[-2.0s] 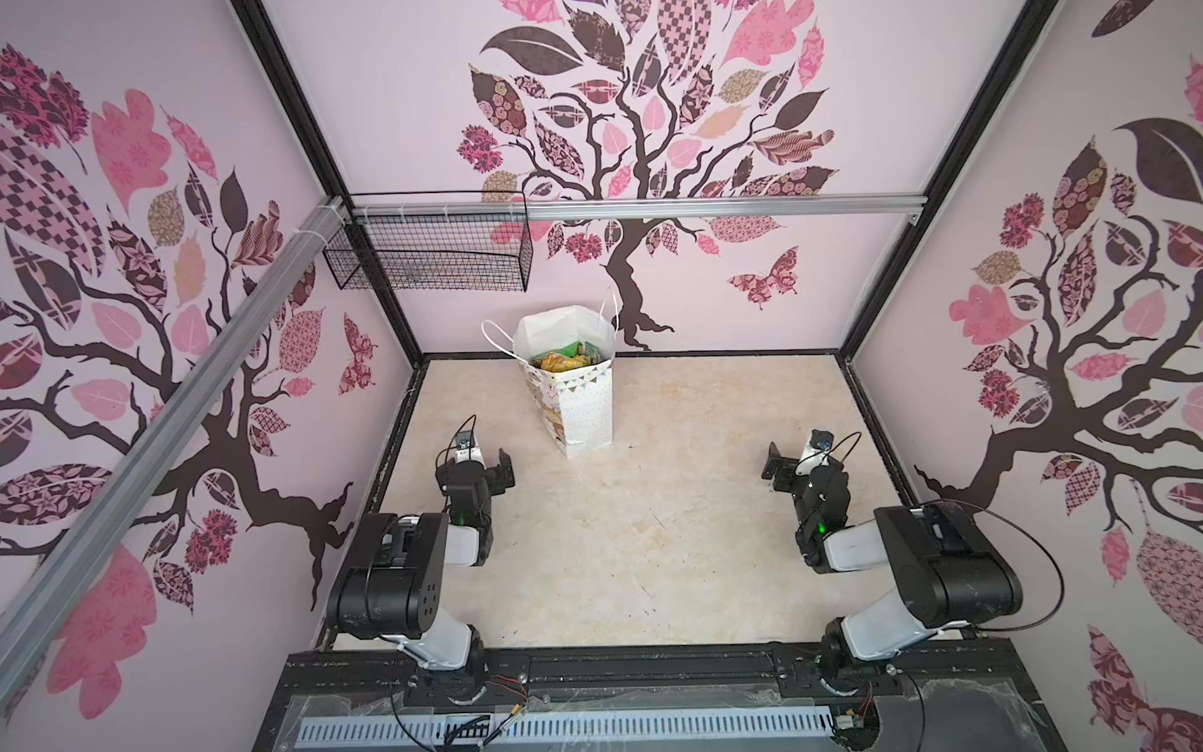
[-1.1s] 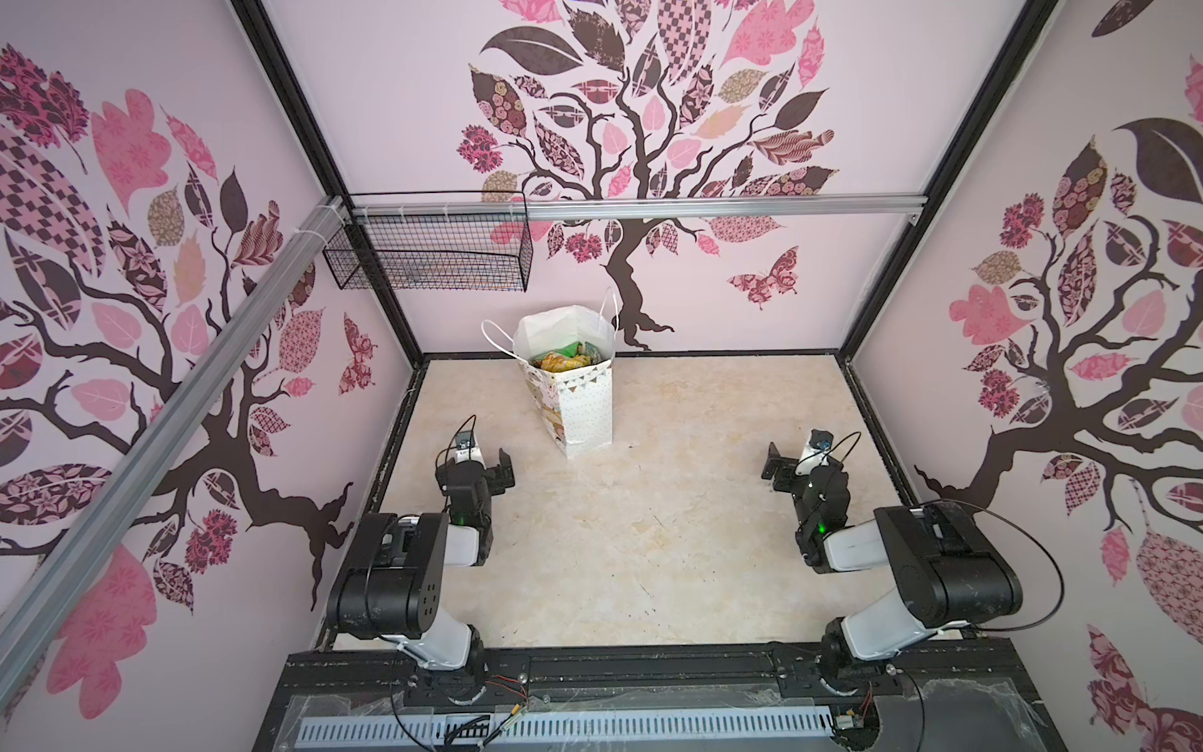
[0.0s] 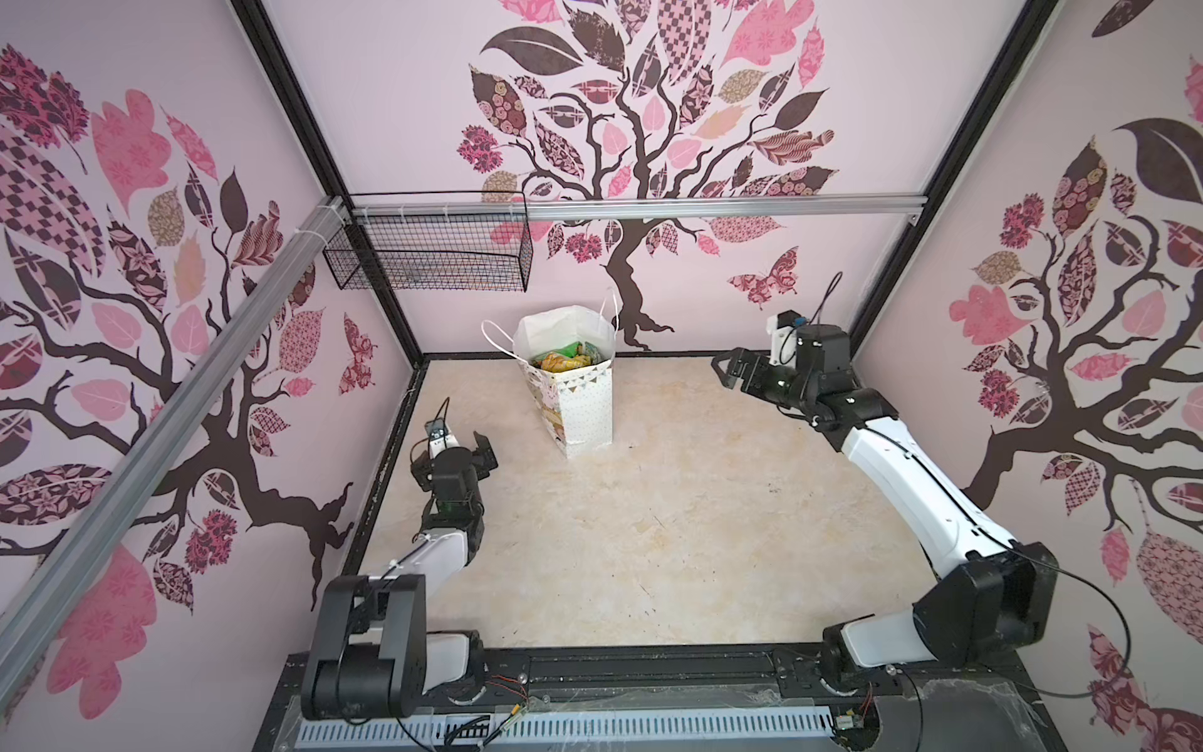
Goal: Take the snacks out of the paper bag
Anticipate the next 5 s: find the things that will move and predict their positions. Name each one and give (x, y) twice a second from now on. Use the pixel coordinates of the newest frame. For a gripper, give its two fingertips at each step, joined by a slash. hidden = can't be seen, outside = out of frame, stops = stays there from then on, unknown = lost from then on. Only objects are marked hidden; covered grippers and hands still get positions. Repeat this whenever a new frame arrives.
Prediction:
white paper bag: (570, 380) (570, 380) (570, 380) (574, 380) (598, 404) (636, 442) (643, 452) stops
small yellow snack packet: (562, 365) (562, 365) (562, 365) (567, 365) (592, 389) (632, 430) (637, 443) stops
robot's left gripper: (428, 452)/(475, 434) (450, 395)/(484, 367) (499, 378)/(530, 355) (526, 362)/(531, 357) (562, 380)/(564, 379) (604, 420)/(606, 420) (605, 428)/(620, 423) (579, 414)/(602, 411) (552, 386)/(587, 398) (545, 401)/(586, 426) (544, 411)/(584, 437)
robot's right gripper: (715, 361)/(750, 374) (635, 351)/(668, 361) (602, 336)/(630, 344) (605, 343)/(611, 345) (627, 373)/(629, 374) (667, 416)/(671, 417) (674, 426)/(694, 434) (685, 395)/(714, 401) (671, 371)/(701, 369) (617, 420)/(651, 410) (611, 444)/(648, 431)

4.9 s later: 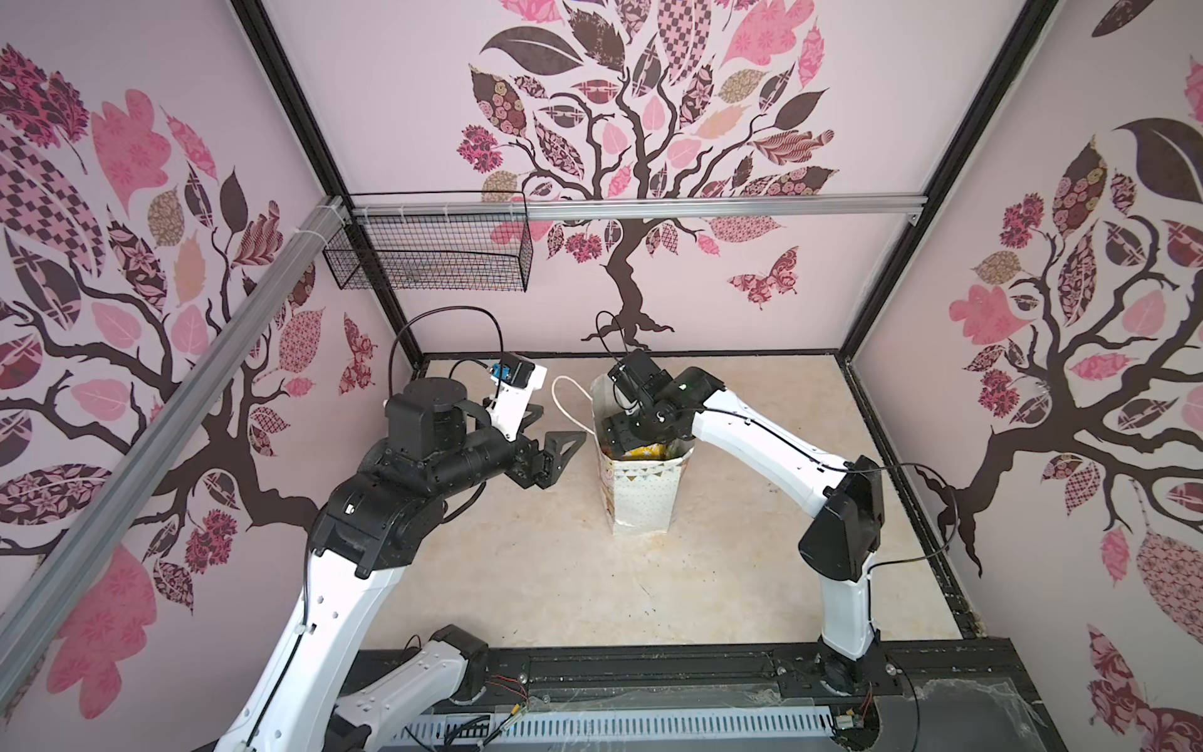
small yellow snack packet: (637, 446) (637, 449) (639, 447) (639, 443) (641, 432) (654, 395) (641, 397) (640, 397) (639, 396) (618, 372) (555, 345)
robot's left gripper: (543, 411)/(584, 436) (549, 412)/(588, 437) (549, 411)/(591, 437) (549, 410)/(592, 435) (549, 407)/(593, 432) (547, 394)/(592, 397) (596, 383)/(620, 364) (618, 387)/(628, 376) (625, 384)/(626, 383) (617, 370)/(618, 370) (534, 330)/(535, 329)
robot's right gripper: (611, 441)/(648, 429) (614, 447)/(637, 439) (625, 437)/(629, 436) (631, 421)/(634, 420) (632, 400)/(635, 399) (647, 356)/(651, 355) (629, 359)/(632, 357) (624, 361)/(628, 360) (622, 364)/(632, 359) (640, 362)/(673, 342) (666, 387)/(710, 360)

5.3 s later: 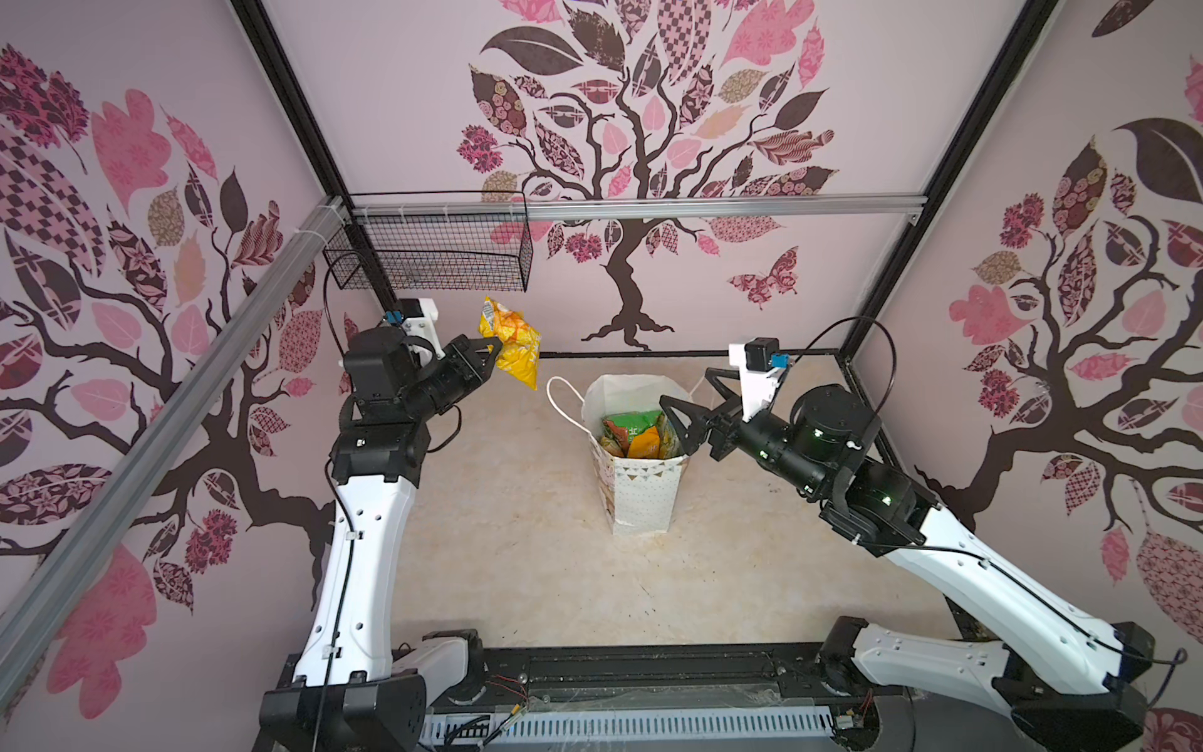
small yellow snack packet: (511, 344) (506, 381) (503, 415) (513, 422) (523, 417) hidden hidden hidden (523, 417) stops
robot's left gripper: (496, 343)/(497, 342) (485, 382)/(486, 381) (492, 413)/(494, 412) (485, 417)/(501, 405) (466, 377)/(488, 362) (492, 378)/(527, 374) (558, 398)/(602, 431) (554, 410)/(598, 453) stops
robot's right gripper: (660, 399)/(704, 373) (647, 418)/(690, 394) (648, 427)/(691, 403) (652, 427)/(697, 403) (651, 406)/(699, 387) (628, 395)/(677, 377) (604, 416)/(650, 396) (606, 437)/(649, 419) (610, 456)/(651, 439) (609, 462)/(645, 448) (626, 455)/(631, 453)

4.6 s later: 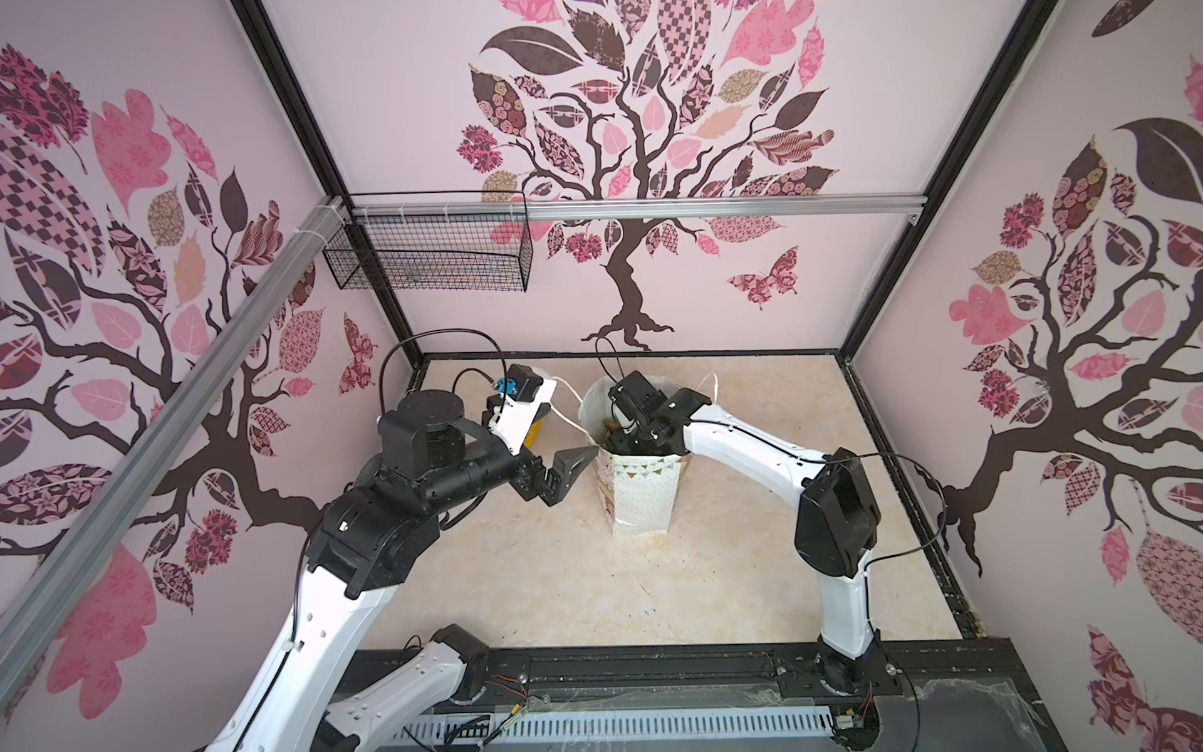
robot's left gripper: (551, 408)/(596, 450) (550, 406)/(596, 446) (546, 405)/(593, 442) (544, 406)/(592, 440) (561, 408)/(603, 412) (583, 408)/(614, 402) (594, 415)/(617, 410) (582, 426)/(602, 419) (576, 427)/(601, 420) stops
robot's right gripper: (613, 461)/(641, 449) (629, 454)/(630, 454) (630, 452)/(632, 451) (632, 444)/(634, 443) (631, 439)/(632, 438) (630, 440)/(631, 440) (632, 439)/(633, 438) (632, 420)/(633, 419) (635, 414)/(637, 414) (635, 399)/(636, 398) (628, 387)/(637, 385)

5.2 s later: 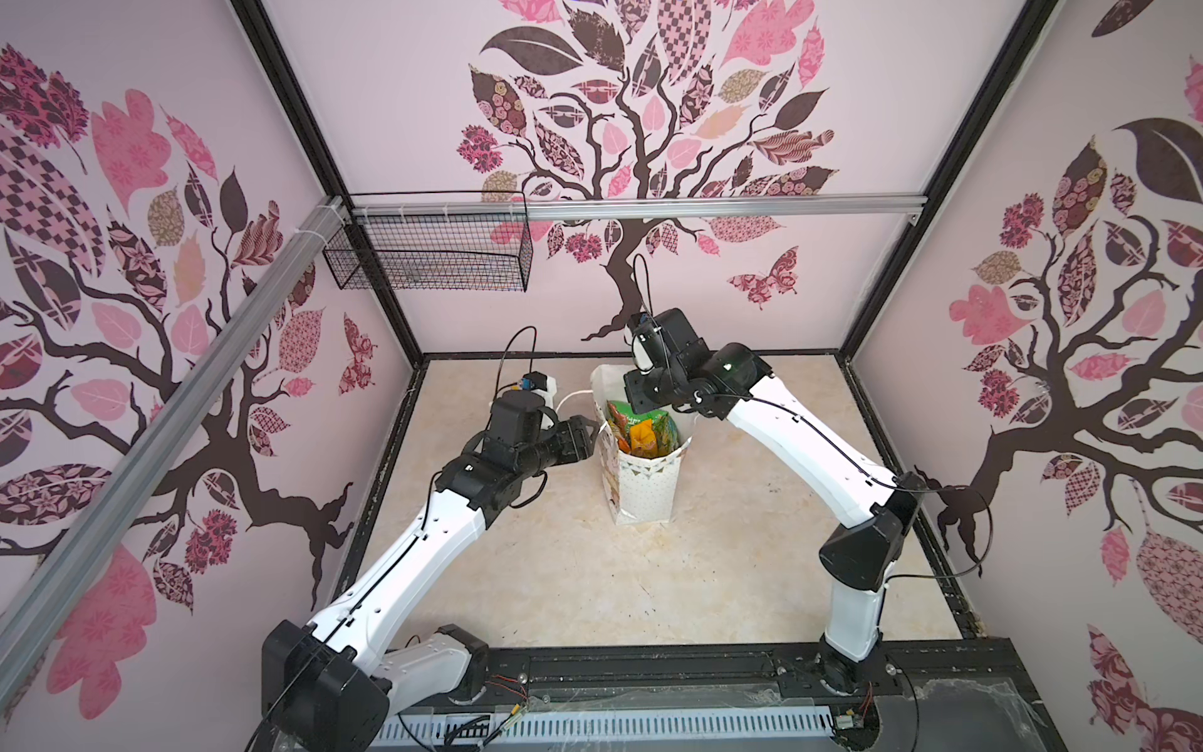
large orange snack pouch: (643, 438) (645, 444) (645, 443) (643, 439) (643, 430) (641, 424) (641, 417) (641, 390) (637, 368) (636, 348) (643, 345)
robot's left gripper: (568, 433)/(598, 427) (568, 432)/(597, 426) (568, 433)/(597, 427) (567, 433)/(597, 427) (566, 433)/(597, 427) (565, 432)/(596, 426) (565, 432)/(596, 426) (560, 430)/(592, 424) (564, 398)/(596, 396) (610, 370)/(654, 394) (627, 358)/(674, 393)
robot's right gripper: (629, 389)/(642, 385) (630, 428)/(661, 419) (632, 445)/(642, 442) (636, 431)/(638, 431) (635, 410)/(637, 409) (636, 398)/(637, 398) (635, 382)/(636, 382) (641, 354)/(643, 354) (641, 328)/(642, 328) (640, 309)/(641, 309) (640, 312)/(642, 312)

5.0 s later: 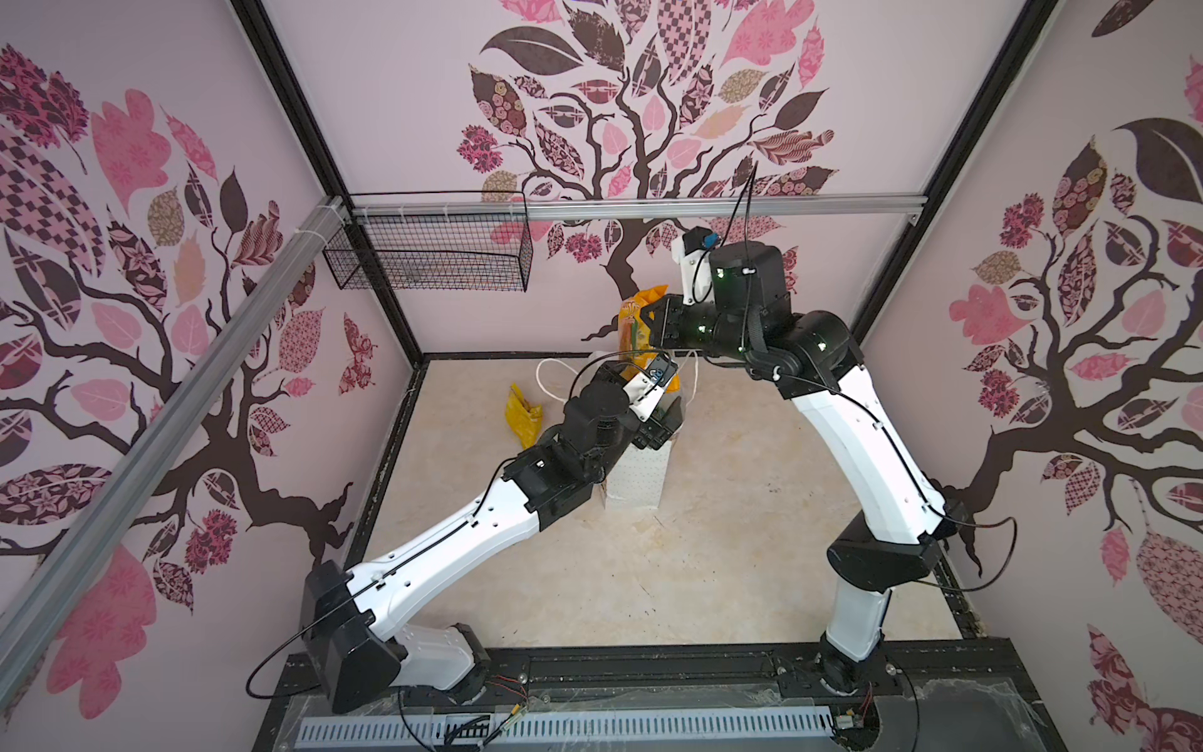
large orange snack pouch: (643, 346) (641, 333) (607, 318) (573, 304) (499, 313) (464, 372) (464, 411) (474, 423) (470, 438) (459, 453) (462, 457)
robot's left gripper: (629, 360)/(676, 396) (624, 347)/(651, 362) (632, 357)/(636, 359) (575, 336)/(580, 336) (479, 323)/(483, 321) (455, 375)/(457, 372) (463, 418)/(464, 415) (467, 436)/(470, 426) (443, 464)/(460, 427) (424, 416)/(459, 384) (529, 381)/(578, 399)
robot's right gripper: (640, 312)/(642, 312) (642, 300)/(643, 300) (641, 292)/(678, 295) (689, 317)/(737, 310) (694, 344)/(742, 332) (683, 366)/(729, 355) (679, 376)/(724, 364) (678, 380)/(722, 368) (674, 381)/(717, 370) (649, 362)/(694, 350) (609, 370)/(655, 358)

